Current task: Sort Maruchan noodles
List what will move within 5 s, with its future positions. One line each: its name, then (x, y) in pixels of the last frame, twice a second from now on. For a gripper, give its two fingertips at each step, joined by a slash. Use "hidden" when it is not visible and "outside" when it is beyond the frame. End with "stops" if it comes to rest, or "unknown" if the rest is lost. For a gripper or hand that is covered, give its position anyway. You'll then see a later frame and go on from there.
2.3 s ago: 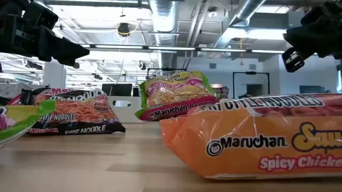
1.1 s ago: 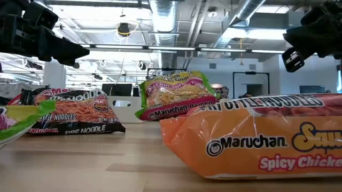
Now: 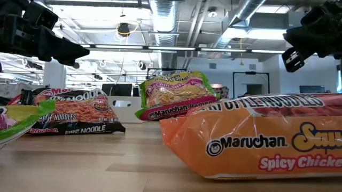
robot's left gripper: (88, 52)/(82, 49) (88, 52)/(82, 49) (88, 53)/(82, 47) (90, 55)/(87, 47) (91, 57)/(89, 47) (91, 57)/(89, 47) (92, 58)/(91, 48) (95, 44)/(94, 30) (96, 13)/outside (124, 15)/(125, 2) (148, 22)/(150, 9)
robot's right gripper: (288, 33)/(283, 37) (288, 33)/(283, 37) (288, 33)/(283, 37) (288, 33)/(283, 37) (285, 35)/(281, 39) (285, 34)/(280, 39) (285, 34)/(280, 39) (283, 29)/(279, 34) outside outside outside

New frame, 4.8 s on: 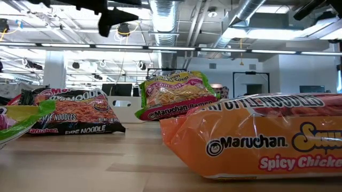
green and pink lime chili ramen packet: (177, 96) (177, 96) (177, 96) (177, 96) (177, 96) (177, 96) (176, 97) (170, 103) (171, 105) (177, 90) (174, 84)
robot's left gripper: (140, 17)/(142, 4) (158, 26)/(159, 13) (169, 42)/(171, 28) (171, 60)/(173, 47) (168, 67)/(170, 56) (164, 72)/(166, 61) (170, 86)/(171, 75) (165, 100)/(168, 93) (167, 98)/(167, 97) (173, 69)/(173, 69) (172, 52)/(172, 52)

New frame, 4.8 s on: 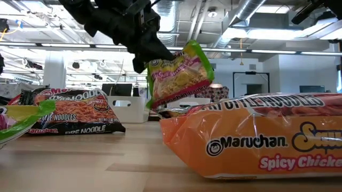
green and pink lime chili ramen packet: (180, 75) (166, 98) (160, 109) (156, 115) (156, 115) (156, 115) (160, 116) (162, 116) (161, 107) (161, 85) (155, 68)
robot's left gripper: (173, 56)/(173, 56) (171, 47)/(171, 47) (166, 56)/(166, 56) (156, 73)/(161, 65) (164, 44)/(167, 38) (161, 76)/(165, 70) (158, 109)/(164, 107) (154, 118)/(159, 117) (162, 113)/(162, 113) (167, 85)/(167, 85) (155, 54)/(155, 54)

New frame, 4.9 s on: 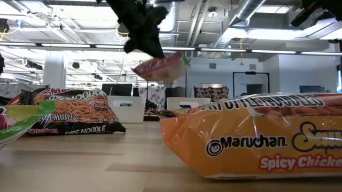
green and pink lime chili ramen packet: (161, 68) (129, 70) (127, 87) (127, 92) (127, 96) (126, 98) (126, 99) stops
robot's left gripper: (162, 57)/(162, 57) (132, 63)/(132, 63) (131, 79)/(131, 79) (131, 84)/(131, 84) (130, 91)/(130, 91) (129, 95)/(129, 95) (126, 93)/(128, 94) (136, 78)/(139, 77) (140, 43)/(142, 41) (134, 18)/(136, 14) (123, 24)/(125, 21)
robot's right gripper: outside outside outside outside outside outside outside outside outside outside outside/(241, 3)

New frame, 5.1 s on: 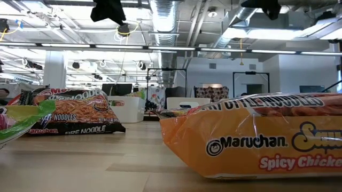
robot's right gripper: outside/(241, 5) outside/(307, 4) outside outside outside outside outside outside outside outside (284, 26)/(284, 26)

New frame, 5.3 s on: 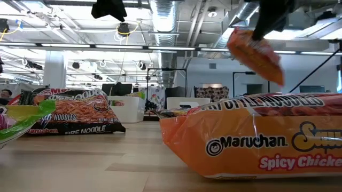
orange and red noodle packet: (255, 56) (229, 63) (229, 62) (225, 71) (226, 90) (227, 99) (225, 104) stops
robot's left gripper: (124, 21)/(126, 17) (124, 21)/(126, 17) (123, 22)/(125, 19) (123, 22)/(125, 19) (123, 22)/(125, 19) (123, 22)/(125, 19) (118, 25)/(120, 22) (118, 27)/(120, 24) (111, 29)/(113, 25) (110, 29)/(114, 22) (96, 35)/(101, 27)
robot's right gripper: (251, 41)/(251, 41) (226, 55)/(226, 55) (227, 55)/(227, 55) (221, 67)/(221, 67) (224, 87)/(224, 87) (224, 95)/(224, 95) (223, 96)/(224, 93) (223, 82)/(224, 77) (220, 74)/(222, 70) (221, 75)/(222, 70) (221, 60)/(222, 55)

